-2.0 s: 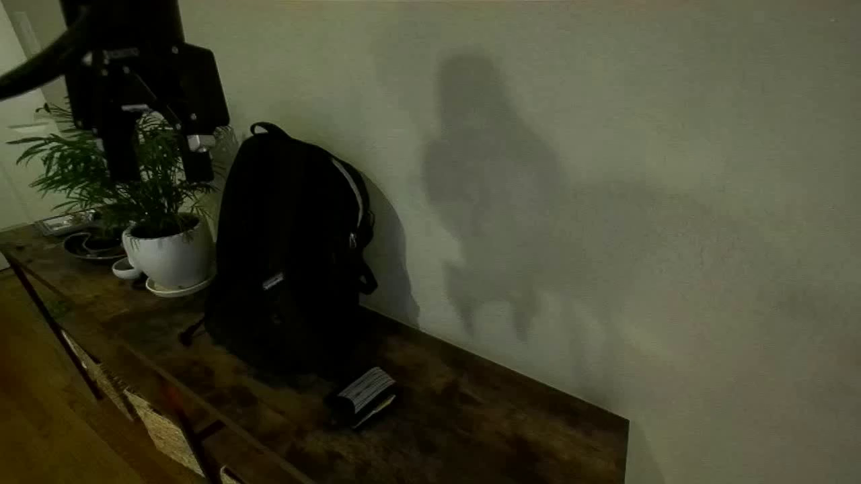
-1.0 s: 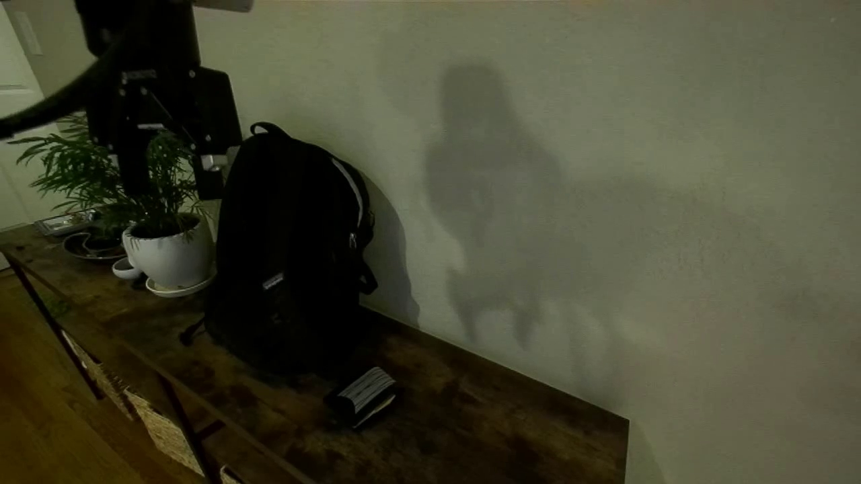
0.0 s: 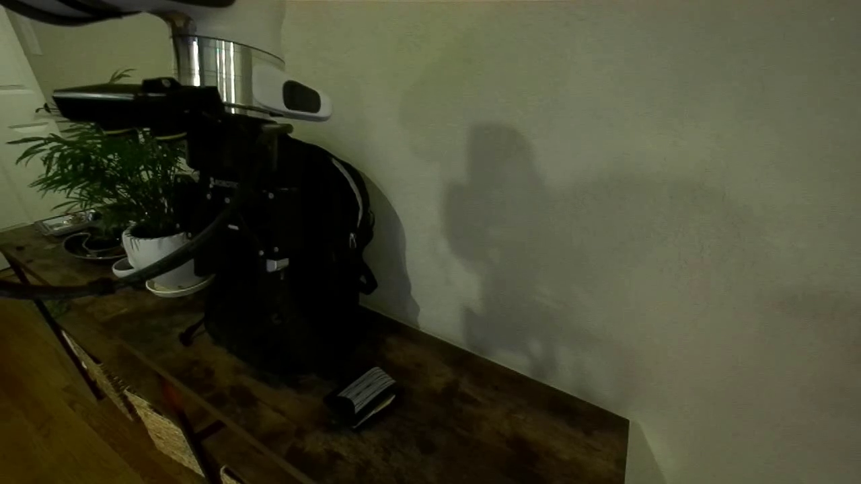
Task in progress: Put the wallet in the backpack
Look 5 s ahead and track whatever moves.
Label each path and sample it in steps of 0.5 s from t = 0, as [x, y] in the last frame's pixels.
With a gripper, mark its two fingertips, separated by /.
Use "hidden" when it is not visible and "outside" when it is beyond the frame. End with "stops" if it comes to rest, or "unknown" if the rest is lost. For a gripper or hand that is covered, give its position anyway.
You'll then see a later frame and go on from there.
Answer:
black robot gripper: [206, 274]/[281, 289] [219, 284]/[290, 300] [260, 323]/[325, 344] [295, 361]/[354, 386] [295, 361]/[354, 385] [300, 364]/[358, 389] [314, 370]/[368, 394] [320, 374]/[373, 399] [329, 385]/[380, 409] [349, 397]/[400, 421] [363, 403]/[412, 430]

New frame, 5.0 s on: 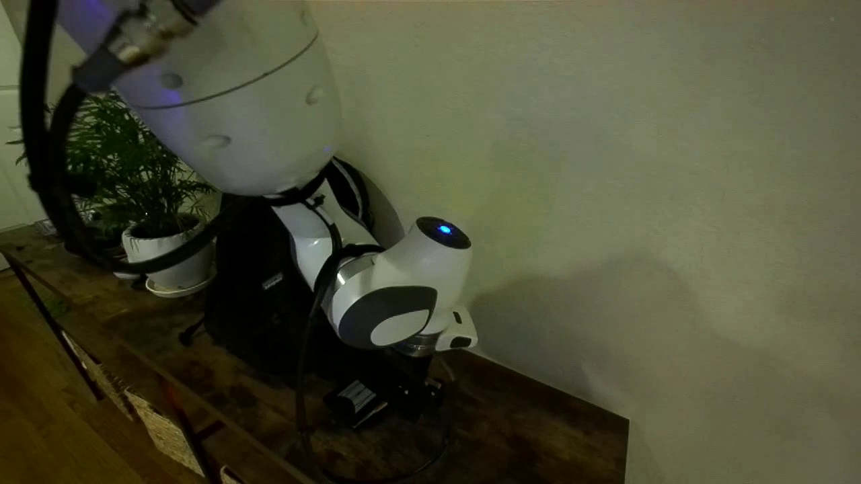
black wallet with striped panel: [361, 398] [361, 398] [361, 398] [360, 401] [361, 398] [364, 392] [386, 386] [401, 386] [403, 392] [404, 397] [402, 400]
black robot gripper: [363, 403]/[412, 430] [367, 413]/[416, 441] [350, 402]/[396, 429] [352, 405]/[378, 421] [357, 403]/[374, 415] [362, 395]/[378, 408] [383, 383]/[399, 395] [395, 382]/[411, 391] [396, 390]/[413, 395] [398, 397]/[415, 399] [390, 398]/[417, 400]

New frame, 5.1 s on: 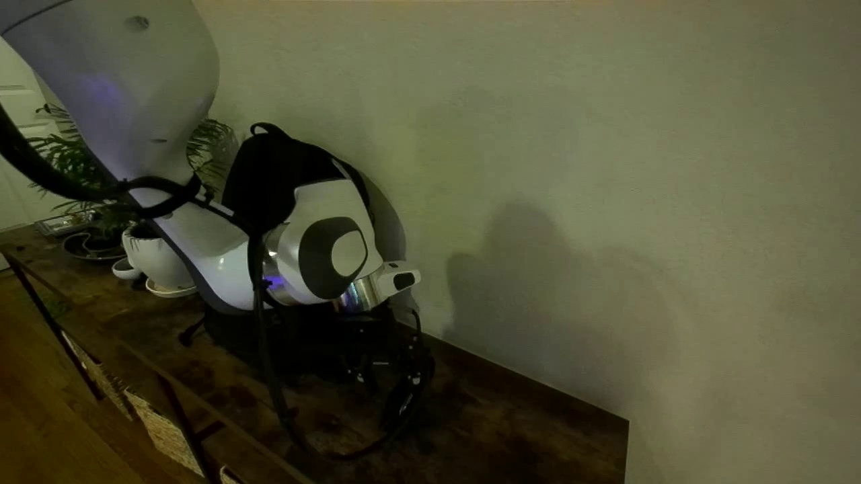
black wallet with striped panel: [401, 401] [392, 392] [377, 391] [377, 391] [377, 391] [377, 391] [377, 391] [377, 391] [386, 394] [388, 392] [383, 387]
black robot gripper: [389, 398]/[417, 399] [360, 382]/[409, 390] [350, 378]/[406, 387] [348, 381]/[404, 389] [345, 385]/[399, 390] [341, 386]/[393, 390] [348, 392]/[396, 396] [353, 394]/[394, 398] [364, 396]/[388, 398] [369, 392]/[383, 395] [364, 383]/[379, 387]

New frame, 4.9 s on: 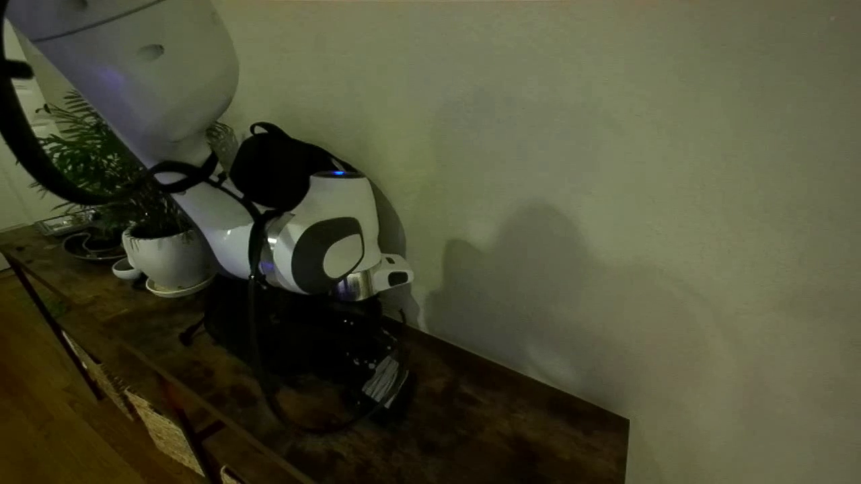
black robot gripper: [366, 384]/[381, 389] [361, 378]/[376, 384] [366, 380]/[381, 387] [373, 386]/[388, 393] [386, 390]/[401, 397] [391, 393]/[412, 402] [388, 397]/[420, 408] [379, 397]/[431, 414] [379, 400]/[437, 418] [380, 391]/[439, 408] [375, 371]/[434, 389]

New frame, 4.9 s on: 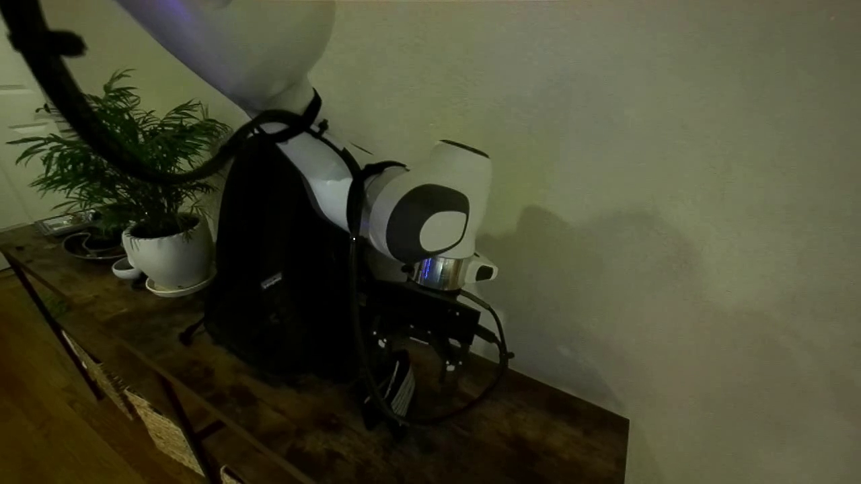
black wallet with striped panel: [390, 394] [390, 394] [390, 394] [390, 396] [390, 398] [390, 399] [390, 400] [391, 401] [392, 401] [383, 397] [374, 365]
black robot gripper: [379, 374]/[440, 391] [362, 364]/[419, 382] [347, 371]/[402, 391] [349, 381]/[402, 400] [349, 389]/[402, 407] [349, 393]/[401, 411] [354, 396]/[404, 412] [369, 401]/[405, 412] [382, 401]/[398, 407] [375, 396]/[391, 401] [365, 364]/[381, 369]

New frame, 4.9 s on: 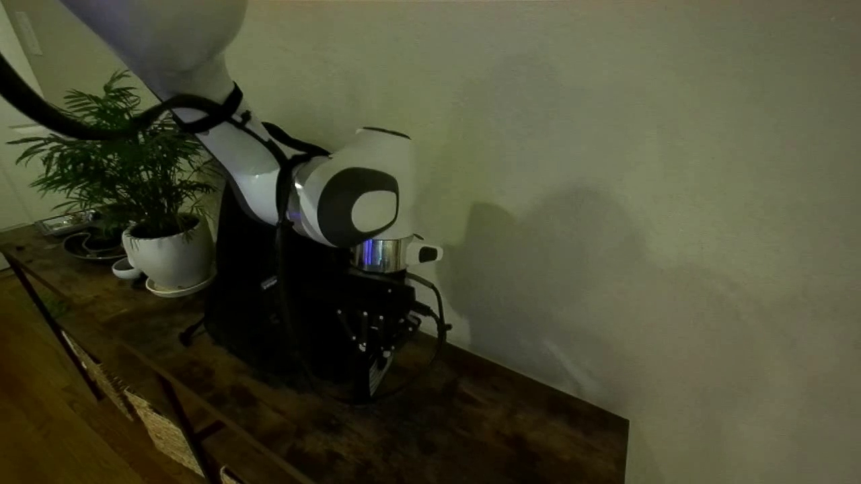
black wallet with striped panel: [375, 371] [367, 326] [359, 279] [353, 244] [351, 233] [349, 223] hidden hidden hidden hidden hidden
black backpack: [288, 254] [288, 254] [288, 254] [288, 254] [288, 254] [288, 254] [287, 255] [285, 255] [283, 256] [276, 258] [264, 261]
black robot gripper: [366, 370]/[382, 375] [357, 327]/[375, 331] [349, 278]/[367, 281] [344, 242]/[361, 243] [341, 230]/[359, 229] [339, 219]/[357, 216] [330, 221]/[347, 220] [320, 225]/[337, 225] [312, 230]/[328, 232] [305, 243]/[321, 246] [293, 250]/[310, 252]

